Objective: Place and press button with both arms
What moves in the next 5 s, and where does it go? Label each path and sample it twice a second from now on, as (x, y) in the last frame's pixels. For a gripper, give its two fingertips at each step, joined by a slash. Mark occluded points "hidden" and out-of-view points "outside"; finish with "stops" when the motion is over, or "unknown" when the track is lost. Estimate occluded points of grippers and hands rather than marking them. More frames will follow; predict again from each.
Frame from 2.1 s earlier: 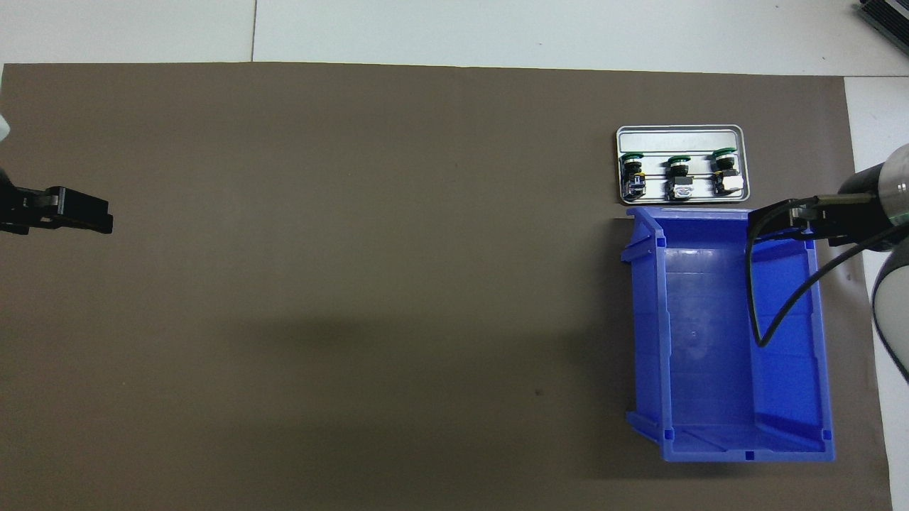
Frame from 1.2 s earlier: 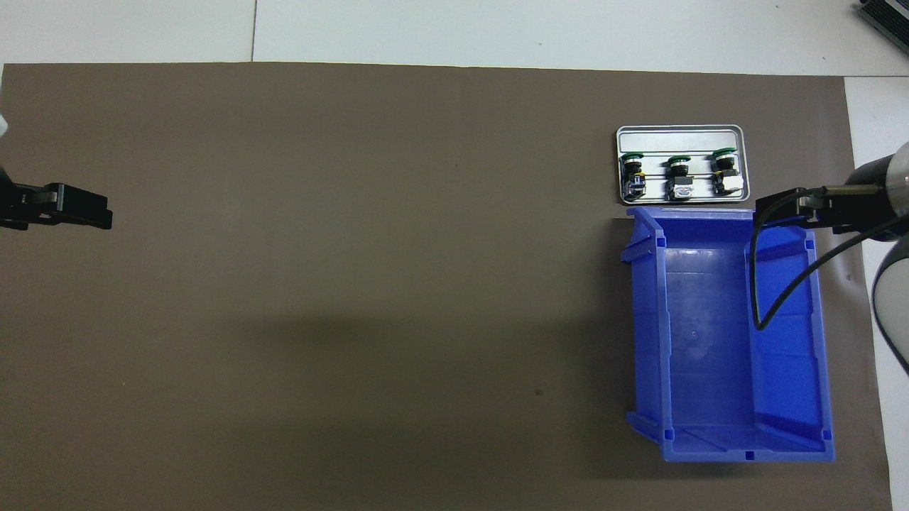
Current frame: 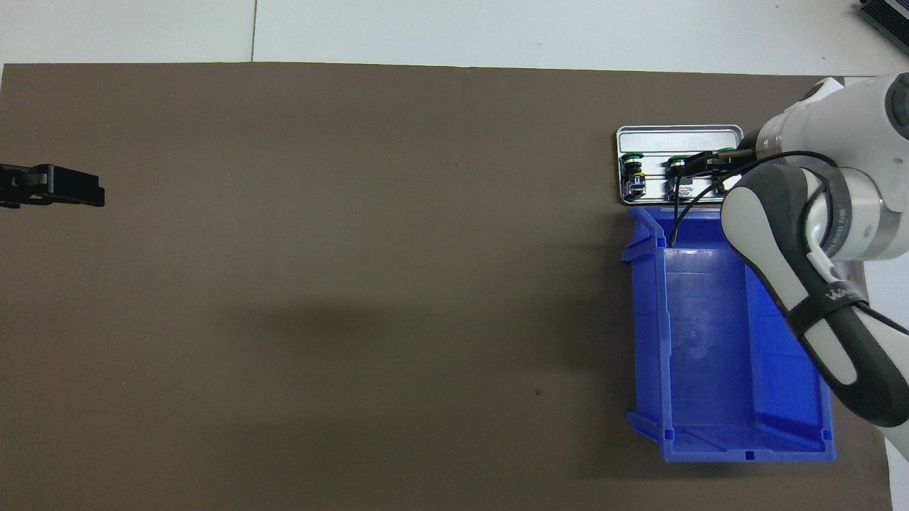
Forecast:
green-capped push button: (680, 177) (680, 177) (682, 175) (684, 165) (634, 163) hidden hidden hidden hidden hidden hidden
robot's left gripper: (93, 196)/(13, 198) (96, 214)/(16, 217) (95, 214)/(15, 217) (93, 214)/(13, 216) (93, 214)/(12, 216) (93, 214)/(12, 217) (93, 215)/(12, 217) (93, 215)/(12, 217) (96, 215)/(15, 217) (106, 215)/(25, 215) (115, 219)/(38, 202)
robot's right gripper: (738, 158)/(688, 160) (718, 175)/(675, 177) (701, 179)/(680, 180) (713, 162)/(690, 163) (664, 166)/(640, 167) (518, 215)/(495, 214) (429, 249)/(408, 240) (398, 255)/(387, 234) (383, 270)/(383, 248) (376, 271)/(378, 250) (378, 287)/(379, 254)

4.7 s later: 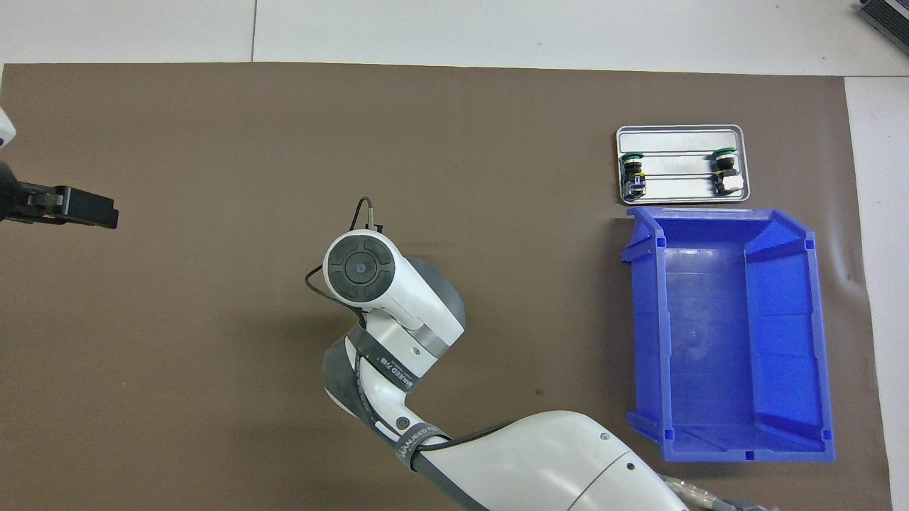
robot's left gripper: (106, 217)/(27, 212) (123, 226)/(50, 201) (154, 263)/(109, 212) (194, 294)/(158, 239) (203, 298)/(168, 239) (220, 293)/(193, 232) (293, 292)/(275, 234) (349, 285)/(340, 231) (395, 295)/(391, 249) (393, 301)/(389, 256) (392, 302)/(387, 259)
robot's right gripper: (380, 276)/(382, 255) (377, 292)/(378, 247) (422, 274)/(410, 222) (552, 278)/(517, 231) (701, 260)/(641, 233) (814, 238)/(739, 229) (851, 225)/(772, 221) (853, 230)/(774, 227) (840, 229)/(761, 229) (830, 229)/(752, 230) (829, 229)/(751, 230)

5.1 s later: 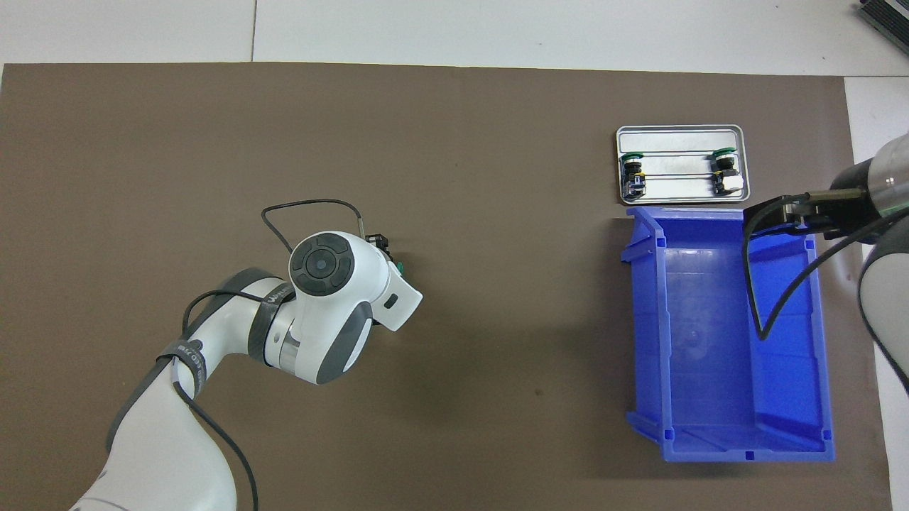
green-capped push button: (379, 273) (379, 273) (379, 273) hidden hidden hidden (376, 256) (370, 241) (367, 237) (369, 242) (372, 246)
robot's left gripper: (392, 301)/(388, 260) (392, 298)/(388, 258) (392, 296)/(388, 257) (392, 289)/(390, 262) (392, 280)/(390, 262) (391, 277)/(389, 259) (389, 264)/(386, 246) (379, 245)/(373, 228) (370, 237)/(364, 219) (369, 236)/(363, 219) (376, 247)/(369, 230)

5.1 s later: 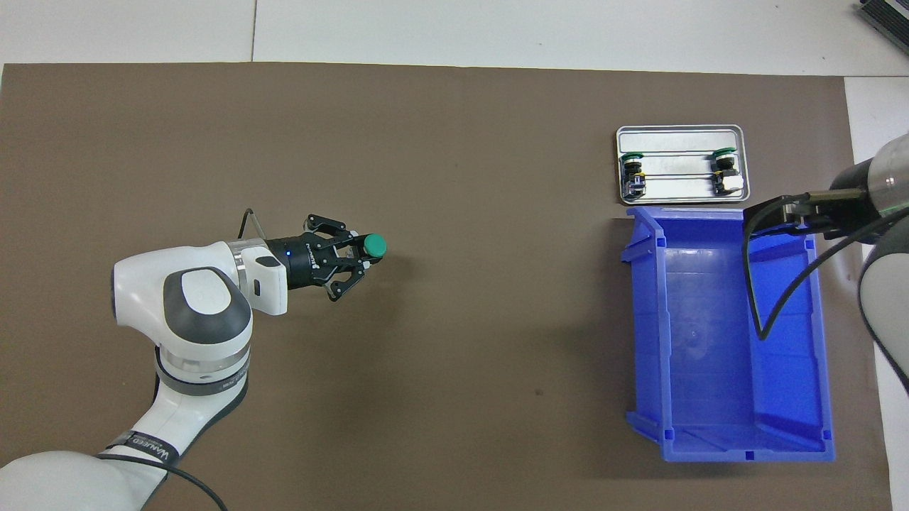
green-capped push button: (372, 247) (383, 264) (396, 273) (395, 282) (400, 301) (390, 302) stops
robot's left gripper: (377, 252)/(370, 236) (388, 271)/(382, 255) (404, 281)/(398, 264) (402, 291)/(396, 274) (407, 307)/(401, 289) (397, 306)/(391, 288) (397, 314)/(388, 285) (396, 324)/(383, 282) (395, 328)/(380, 281) (384, 331)/(371, 284) (318, 316)/(306, 269)

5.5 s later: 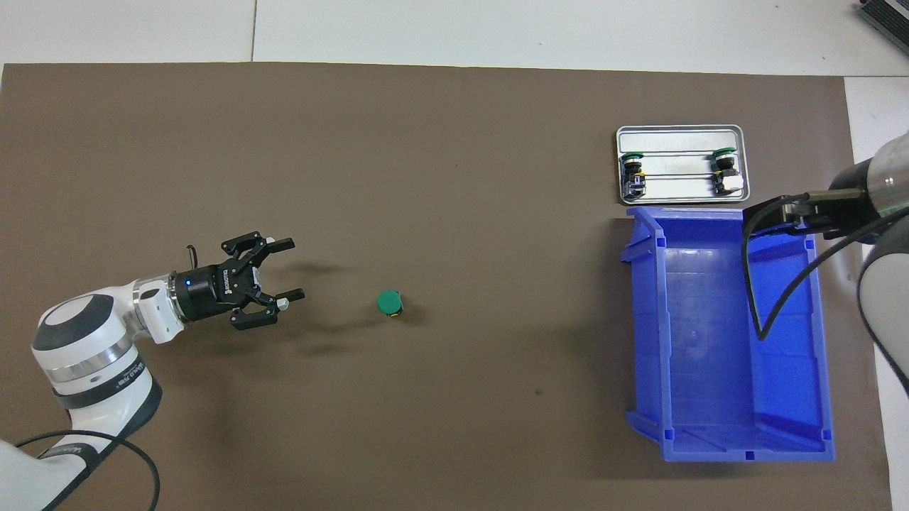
robot's left gripper: (280, 271)/(277, 225) (262, 254)/(254, 215) (338, 259)/(305, 235) (387, 280)/(347, 268) (360, 292)/(356, 291) (362, 292)/(362, 292) (375, 285)/(375, 286) (384, 295)/(383, 295) stops

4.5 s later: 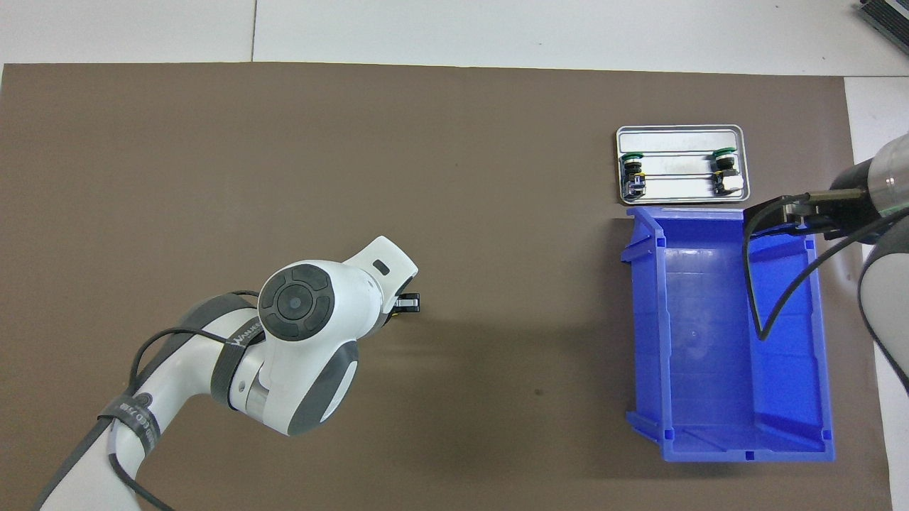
robot's left gripper: (391, 301)/(391, 301) (389, 297)/(389, 297) (339, 253)/(338, 253) (151, 220)/(150, 220) (74, 225)/(67, 224) (108, 220)/(39, 215) (114, 216)/(38, 212) (119, 215)/(44, 211) (115, 215)/(40, 211) stops
robot's right gripper: (829, 229)/(751, 230) (826, 229)/(748, 231) (805, 225)/(728, 230) (683, 228)/(611, 231) (549, 247)/(486, 248) (474, 269)/(417, 264) (433, 289)/(381, 284) (422, 298)/(377, 293) (412, 295)/(391, 293) (427, 267)/(406, 264) (517, 238)/(495, 235)

